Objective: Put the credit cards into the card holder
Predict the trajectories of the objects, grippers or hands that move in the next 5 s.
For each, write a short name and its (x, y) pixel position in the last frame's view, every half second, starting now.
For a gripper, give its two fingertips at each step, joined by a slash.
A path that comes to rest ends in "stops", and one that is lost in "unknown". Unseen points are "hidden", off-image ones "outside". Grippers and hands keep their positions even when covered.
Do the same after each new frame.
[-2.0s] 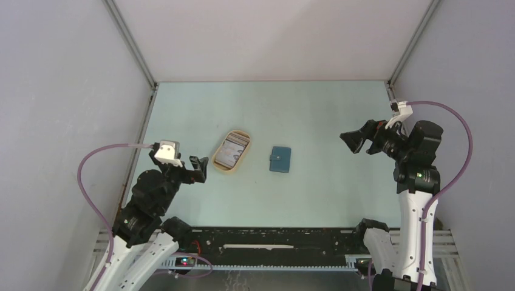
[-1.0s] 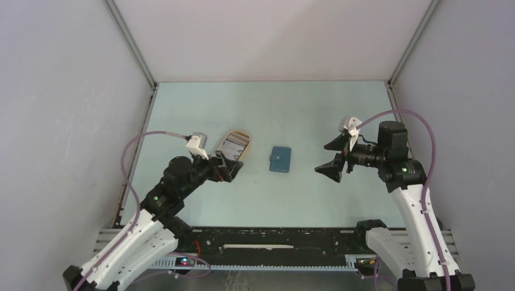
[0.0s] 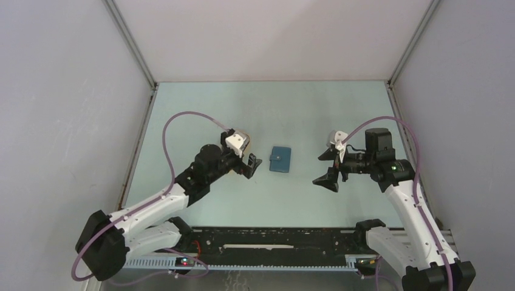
blue card holder: (280, 159) (280, 159) (280, 159) (280, 159) (280, 159) (280, 159) (280, 167) (284, 172) (288, 173) stops
robot's left gripper: (243, 145)/(261, 159) (250, 144)/(263, 163) (264, 141)/(271, 161) (270, 147)/(274, 161) (274, 152)/(277, 162) (276, 158)/(276, 158) (275, 166)/(275, 166) (279, 171)/(279, 171) (284, 173)/(284, 173) (286, 172)/(286, 172) (281, 173)/(281, 173)
robot's right gripper: (313, 181)/(318, 159) (313, 185)/(316, 162) (312, 187)/(315, 164) (311, 188)/(314, 165) (311, 189)/(313, 166) (311, 189)/(313, 166) (309, 189)/(311, 168) (300, 181)/(306, 168) (294, 171)/(302, 168) (296, 171)/(297, 171) (296, 170)/(298, 171)

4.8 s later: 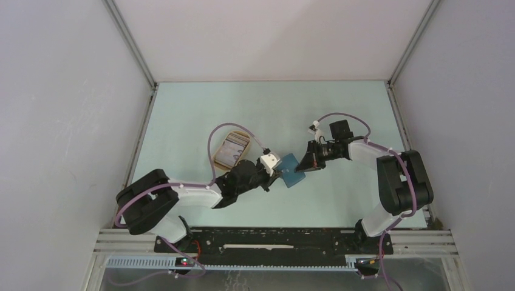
blue card holder: (291, 170) (285, 179) (289, 182) (291, 182) (291, 182) (291, 182) (291, 181) (291, 179) (290, 184) stops
robot's left gripper: (282, 173)/(282, 173) (281, 171)/(281, 171) (284, 171)/(284, 171) (284, 171)/(284, 171) (281, 175)/(281, 175) (279, 176)/(279, 176) (275, 177)/(275, 177) (264, 181)/(265, 181) (263, 182)/(265, 183) (257, 171)/(263, 174) (267, 172)/(270, 173)
robot's right gripper: (297, 170)/(297, 170) (296, 166)/(303, 167) (289, 176)/(297, 172) (293, 172)/(302, 170) (294, 175)/(299, 175) (291, 179)/(295, 180) (289, 178)/(289, 178) (291, 174)/(291, 174) (279, 186)/(282, 184) (277, 189)/(281, 187) (277, 189)/(281, 190)

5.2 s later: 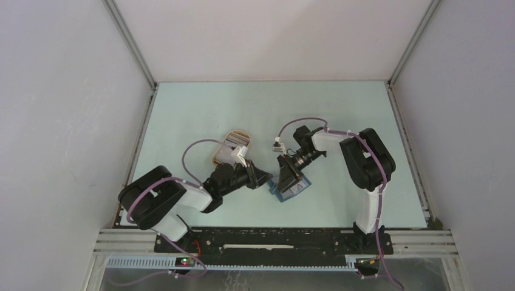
robot's right gripper: (278, 190)/(282, 190) (279, 191)/(281, 191) (280, 190)/(283, 190) (291, 176)/(295, 172) (294, 176)/(299, 173) (295, 180)/(299, 178) (290, 179)/(292, 179) (287, 182)/(287, 182) stops

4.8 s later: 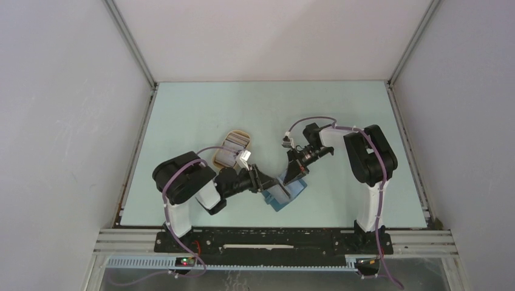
robot's left gripper: (274, 180)/(278, 180) (274, 178)/(276, 178) (271, 179)/(274, 179) (258, 183)/(263, 182) (263, 179)/(266, 180) (276, 184)/(277, 184) (272, 183)/(272, 183) (267, 173)/(270, 175) (225, 147)/(244, 153) (214, 143)/(232, 140) (211, 159)/(227, 148)
robot's right gripper: (284, 183)/(284, 183) (288, 183)/(288, 183) (279, 189)/(279, 189) (275, 199)/(275, 199) (278, 191)/(279, 191) (283, 186)/(283, 186) (290, 183)/(290, 183) (289, 177)/(290, 176) (305, 160)/(306, 154) (303, 163)/(305, 152) (301, 166)/(304, 155)

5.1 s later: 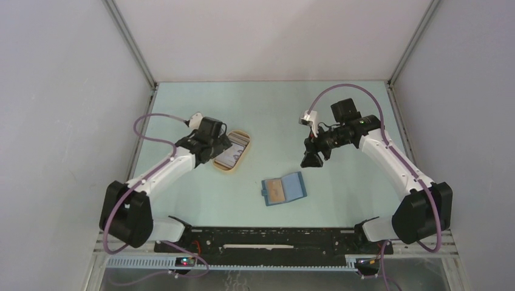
robot's left gripper: (211, 154)/(226, 144) (208, 152)/(223, 143) (201, 147)/(219, 136) (212, 148)/(231, 138) (217, 157)/(234, 148) (220, 159)/(234, 151) (222, 155)/(230, 151) (225, 156)/(234, 152) (223, 157)/(237, 152) (227, 147)/(237, 140) (226, 148)/(235, 141)

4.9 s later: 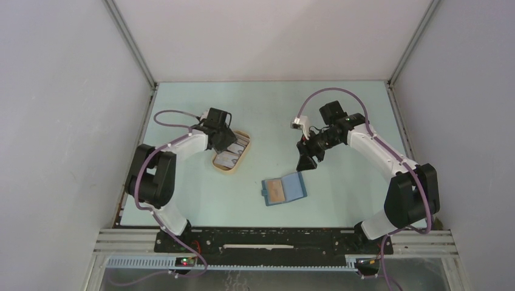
robot's left gripper: (226, 148)/(235, 141) (229, 145)/(233, 142) (232, 143)/(235, 140) (234, 147)/(238, 144) (233, 149)/(235, 147) (231, 151)/(231, 151) (230, 151)/(231, 151) (226, 158)/(229, 155) (226, 154)/(230, 151) (225, 151)/(227, 150) (226, 147)/(226, 147)
robot's right gripper: (297, 170)/(300, 160) (297, 170)/(300, 160) (297, 170)/(300, 161) (297, 170)/(300, 161) (297, 171)/(300, 161) (297, 171)/(300, 161) (297, 171)/(300, 162) (296, 172)/(299, 162) (296, 172)/(299, 162) (292, 175)/(295, 165) (256, 154)/(259, 147)

